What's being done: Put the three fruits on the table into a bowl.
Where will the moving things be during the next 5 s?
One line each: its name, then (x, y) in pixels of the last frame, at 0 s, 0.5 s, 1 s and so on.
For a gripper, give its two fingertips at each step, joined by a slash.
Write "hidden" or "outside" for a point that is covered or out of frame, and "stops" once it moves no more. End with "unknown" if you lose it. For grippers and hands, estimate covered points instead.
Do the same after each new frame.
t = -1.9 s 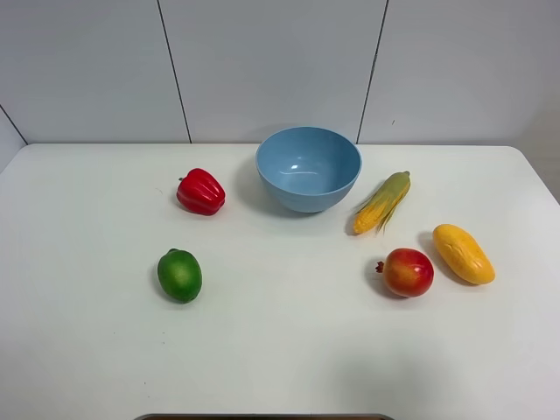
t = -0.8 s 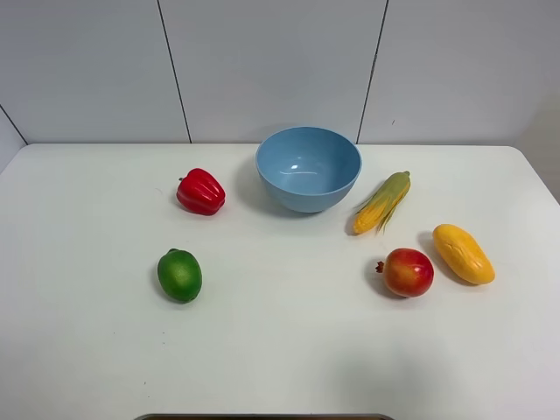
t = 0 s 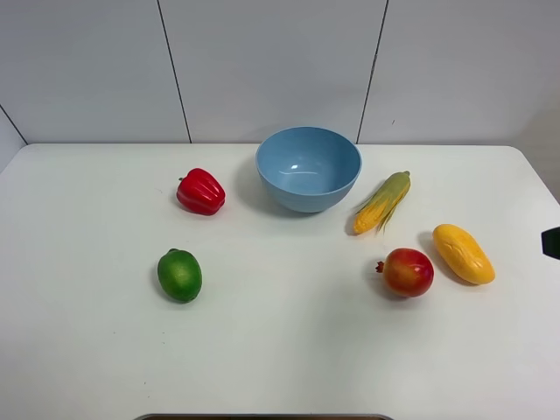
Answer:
right gripper: (543, 254)/(558, 245) (503, 242)/(558, 233) (469, 243)/(528, 233) (436, 249)/(496, 238) (405, 267)/(461, 252) (391, 277)/(445, 263) (384, 284)/(438, 270) (377, 293)/(432, 275) (378, 296)/(432, 276) (380, 294)/(433, 275) (383, 293)/(434, 273)

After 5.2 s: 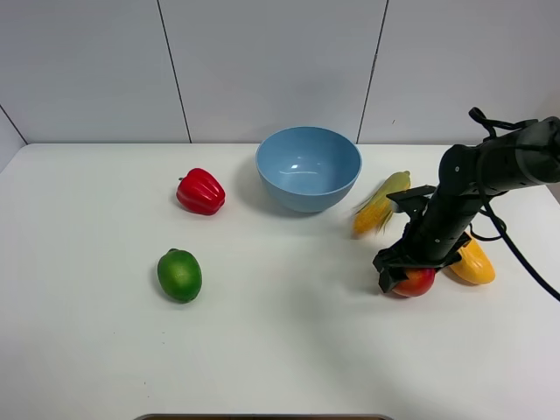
red pomegranate: (411, 273) (410, 271) (412, 261) (420, 210) (377, 178) (333, 147) (316, 153) (312, 166) (305, 173) (300, 178) (304, 177)
right gripper: (385, 292)/(435, 272) (383, 291)/(434, 270) (384, 282)/(436, 261) (387, 228)/(444, 210) (348, 195)/(399, 179) (306, 163)/(353, 148) (291, 169)/(335, 153) (289, 179)/(334, 163) (289, 172)/(334, 155) (305, 156)/(350, 138) (344, 136)/(396, 115)

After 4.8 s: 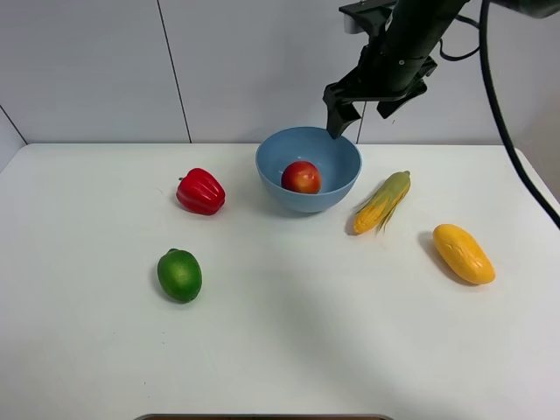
red pomegranate: (301, 178) (311, 174) stops
right gripper: (333, 139)/(384, 118) (366, 133)/(423, 112) (415, 187)/(481, 171) (444, 205)/(511, 193) (461, 211)/(528, 200) (454, 229)/(517, 216) (446, 237)/(505, 226) (435, 251)/(491, 241) (431, 259)/(486, 247) (427, 266)/(482, 253) (431, 265)/(478, 254)

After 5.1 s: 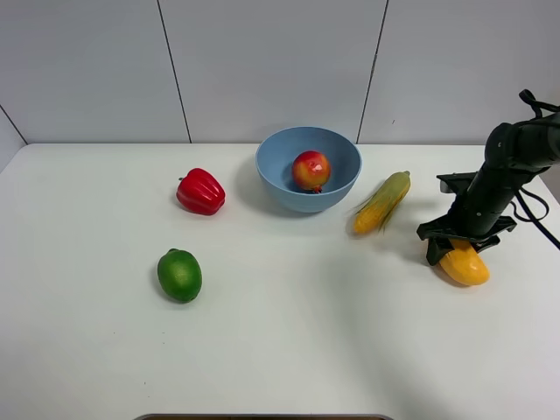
yellow mango: (459, 256) (458, 256) (465, 240) (468, 223) (445, 189) (392, 154) (334, 141) (306, 164) (294, 181) stops
right gripper: (431, 265)/(477, 254) (430, 264)/(475, 254) (435, 247)/(482, 237) (436, 228)/(487, 219) (412, 194)/(464, 183) (361, 159)/(410, 148) (306, 146)/(350, 135) (283, 161)/(327, 148) (283, 157)/(329, 142) (311, 128)/(365, 109) (371, 58)/(439, 42)

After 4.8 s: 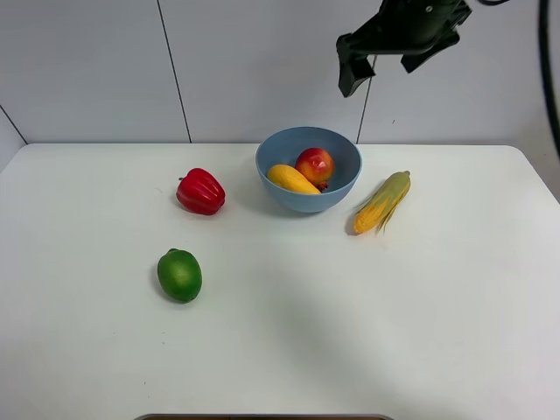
right gripper: (346, 97)/(409, 73) (410, 8)/(484, 5) (522, 140)/(541, 130) outside outside outside outside outside outside outside outside

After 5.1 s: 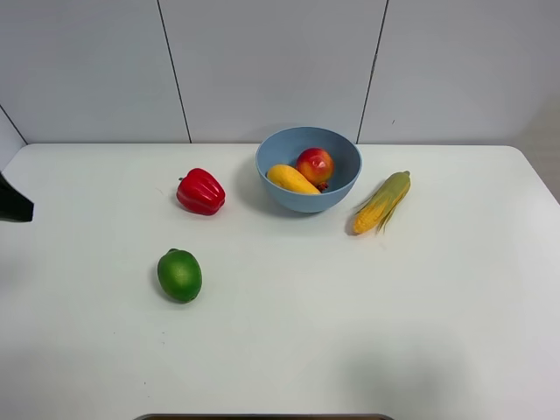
green lime: (179, 276) (179, 276) (179, 276) (179, 276) (179, 276) (179, 276) (179, 276) (177, 276) (177, 277) (178, 270) (178, 257)
left gripper: (0, 236)/(32, 219) (29, 215)/(106, 199) (96, 243)/(170, 231) (133, 265)/(204, 255) (142, 272)/(210, 262) (146, 281)/(212, 272) (147, 289)/(211, 282) (154, 292)/(204, 287) (159, 293)/(202, 288) (160, 286)/(204, 281) (160, 272)/(207, 266)

